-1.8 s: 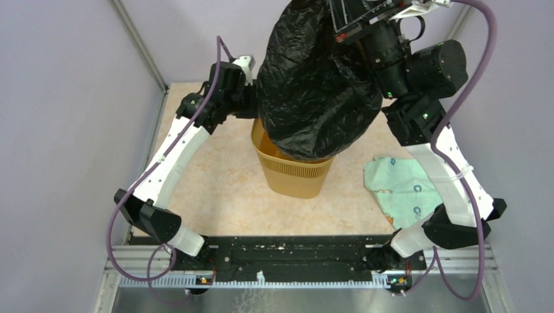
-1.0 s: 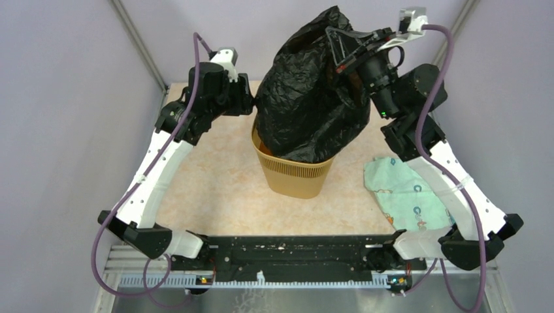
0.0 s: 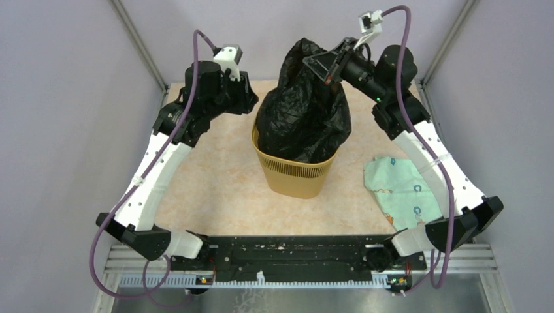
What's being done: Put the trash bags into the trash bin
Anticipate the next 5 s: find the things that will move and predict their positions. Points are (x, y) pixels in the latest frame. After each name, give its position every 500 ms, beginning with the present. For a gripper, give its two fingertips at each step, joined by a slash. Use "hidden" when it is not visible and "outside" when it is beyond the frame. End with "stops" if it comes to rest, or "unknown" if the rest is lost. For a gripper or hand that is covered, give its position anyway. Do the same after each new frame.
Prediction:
black trash bag: (304, 108) (299, 120) (297, 125) (296, 132) (296, 133) (296, 132) (296, 132) (296, 132) (296, 126) (297, 123) (296, 119)
robot's left gripper: (249, 97)/(257, 98) (251, 101)/(258, 101) (252, 99)/(260, 101) (260, 108)/(272, 107) (268, 103)/(279, 100) (273, 100)/(274, 100) (273, 101)/(273, 101) (274, 101)/(274, 101) (265, 102)/(265, 102) (245, 107)/(245, 107) (244, 88)/(244, 88)
robot's right gripper: (304, 59)/(304, 59) (289, 86)/(289, 86) (282, 96)/(282, 96) (270, 113)/(270, 113) (271, 116)/(273, 115) (276, 117)/(285, 114) (281, 119)/(292, 115) (276, 124)/(287, 118) (304, 111)/(305, 111) (347, 104)/(347, 104) (359, 85)/(359, 85)

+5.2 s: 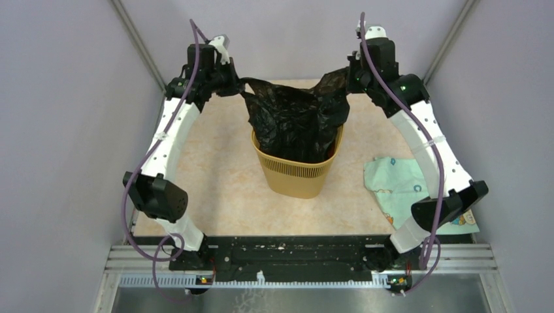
black trash bag: (296, 117) (297, 119) (296, 121) (298, 128) (299, 134) (299, 144) (300, 150) stops
yellow trash bin: (297, 146) (297, 146) (297, 146) (298, 151) (300, 155) (298, 165) (297, 172) stops
robot's left gripper: (244, 87)/(244, 87) (250, 98)/(250, 98) (256, 118)/(256, 118) (249, 126)/(249, 126) (254, 138)/(254, 138) (263, 141)/(263, 141) (265, 141)/(265, 141) (262, 136)/(263, 136) (261, 134)/(262, 133) stops
robot's right gripper: (352, 79)/(352, 79) (350, 91)/(350, 91) (345, 110)/(345, 110) (356, 107)/(356, 107) (349, 127)/(350, 127) (328, 123)/(336, 125) (338, 118)/(359, 122) (357, 142)/(381, 146) (369, 136)/(395, 138) (350, 118)/(366, 113) (288, 123)/(301, 113)

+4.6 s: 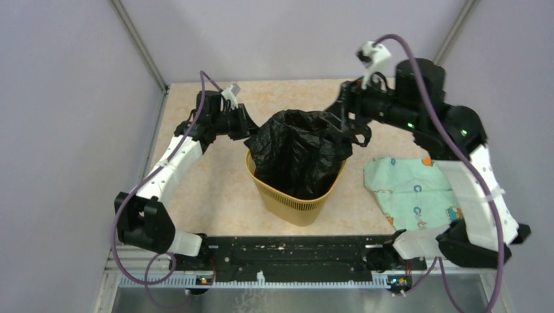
black trash bag: (301, 150) (301, 150) (301, 149) (300, 150) (299, 151) (298, 152) (298, 154) (299, 156) (298, 156) (297, 156) (285, 156)
robot's left gripper: (260, 132)/(262, 132) (260, 131)/(263, 130) (260, 131)/(263, 130) (261, 131)/(261, 131) (260, 131)/(260, 131) (258, 133)/(258, 133) (251, 135)/(251, 135) (239, 128)/(247, 127) (237, 125)/(253, 125) (254, 131)/(255, 131) (236, 133)/(236, 133)
robot's right gripper: (323, 113)/(338, 105) (286, 126)/(299, 115) (290, 135)/(299, 128) (283, 142)/(283, 142) (282, 161)/(282, 160) (279, 179)/(279, 179) (275, 198)/(275, 198) (276, 200)/(276, 200) (274, 201)/(274, 201) (274, 199)/(274, 199) (276, 205)/(276, 205)

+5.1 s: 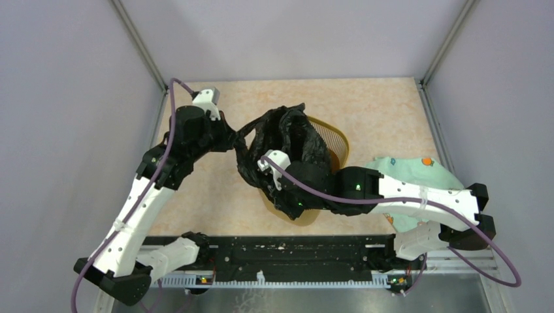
black trash bag: (283, 156) (285, 155) (287, 151) (287, 153) (287, 154) (287, 155) (290, 158) (294, 161) stops
robot's left gripper: (236, 133)/(236, 133) (243, 137)/(243, 137) (249, 135)/(249, 135) (250, 134)/(250, 134) (252, 134)/(252, 134) (252, 135)/(252, 135) (253, 137)/(253, 137) (255, 139)/(255, 139) stops
robot's right gripper: (276, 205)/(276, 205) (277, 203)/(277, 203) (272, 206)/(283, 193) (290, 161)/(307, 152) (278, 147)/(307, 136) (289, 141)/(297, 139) (321, 162)/(321, 162) (332, 181)/(332, 181) (333, 175)/(333, 175) (345, 181)/(345, 181) (342, 193)/(342, 193)

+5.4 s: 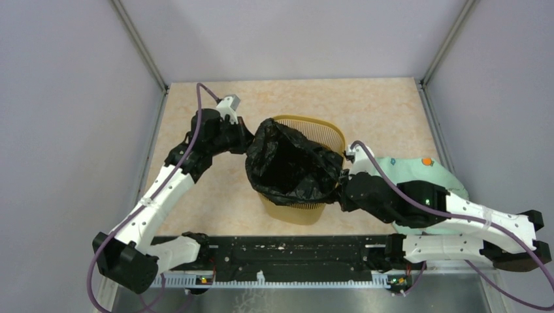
black trash bag: (291, 164) (292, 155) (292, 154) (292, 153) (292, 153) (293, 153) (293, 153) (293, 152) (293, 149) (295, 143) (296, 141)
yellow trash bin: (298, 169) (299, 161) (300, 160) (300, 159) (301, 159) (301, 159) (302, 159) (302, 159) (303, 158) stops
robot's left gripper: (259, 141)/(259, 141) (262, 129)/(262, 129) (261, 124)/(261, 124) (261, 128)/(261, 128) (262, 128)/(262, 128) (262, 128)/(262, 128) (263, 127)/(263, 127) (263, 126)/(263, 126) (264, 122)/(264, 122) (268, 116)/(268, 116) (271, 116)/(271, 116)
robot's right gripper: (334, 190)/(334, 190) (331, 181)/(331, 181) (330, 184)/(350, 178) (336, 183)/(358, 173) (326, 155)/(345, 143) (296, 122)/(306, 116) (290, 121)/(296, 117) (291, 122)/(296, 119) (300, 115)/(300, 115) (310, 96)/(310, 96) (312, 95)/(312, 95)

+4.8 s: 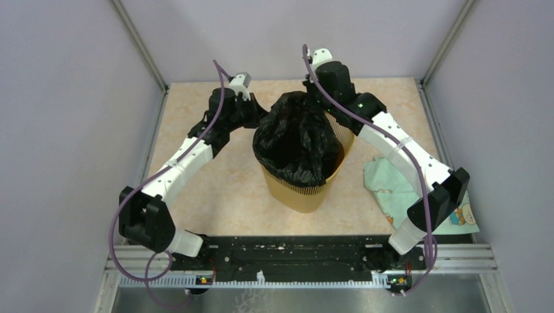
black trash bag: (296, 140) (296, 141) (298, 143) (298, 143) (298, 143) (298, 143) (301, 143) (302, 141) (298, 135) (293, 128) (286, 124)
yellow trash bin: (306, 156) (307, 157) (307, 157) (307, 157) (307, 157) (308, 158) (308, 158) (308, 158) (302, 152) (296, 146) (289, 141)
robot's left gripper: (270, 114)/(270, 114) (273, 121)/(273, 121) (274, 123)/(274, 123) (274, 123)/(274, 123) (274, 123)/(274, 123) (274, 123)/(274, 123) (275, 125)/(275, 125) (277, 126)/(277, 126) (276, 125)/(276, 125) (267, 121)/(267, 121) (257, 115)/(257, 115)
robot's right gripper: (311, 96)/(311, 96) (314, 96)/(315, 96) (310, 89)/(329, 85) (294, 117)/(317, 107) (307, 129)/(313, 126) (347, 133)/(348, 133) (364, 142)/(365, 142) (361, 147)/(362, 147) (351, 147)/(351, 147) (335, 135)/(336, 135) (323, 129)/(323, 129)

